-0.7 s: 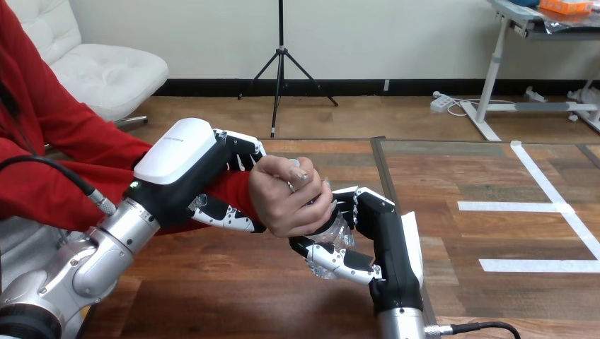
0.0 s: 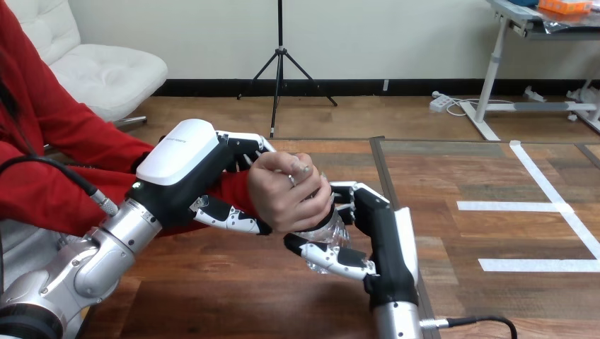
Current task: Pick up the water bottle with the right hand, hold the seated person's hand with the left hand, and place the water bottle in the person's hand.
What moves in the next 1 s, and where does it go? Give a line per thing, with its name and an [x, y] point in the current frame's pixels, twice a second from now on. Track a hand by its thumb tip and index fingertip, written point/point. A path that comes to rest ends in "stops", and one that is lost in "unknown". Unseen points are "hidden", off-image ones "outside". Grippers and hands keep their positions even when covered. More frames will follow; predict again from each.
clear plastic water bottle: [316, 221] [319, 213] [315, 199]
left robot hand: [271, 229]/[279, 160] [279, 226]/[288, 134] [292, 222]/[298, 99]
right robot hand: [286, 239]/[323, 188] [278, 231]/[327, 167] [281, 236]/[339, 167]
person's right hand with ring: [307, 169]/[302, 155] [309, 153]/[300, 145] [319, 129]/[307, 134]

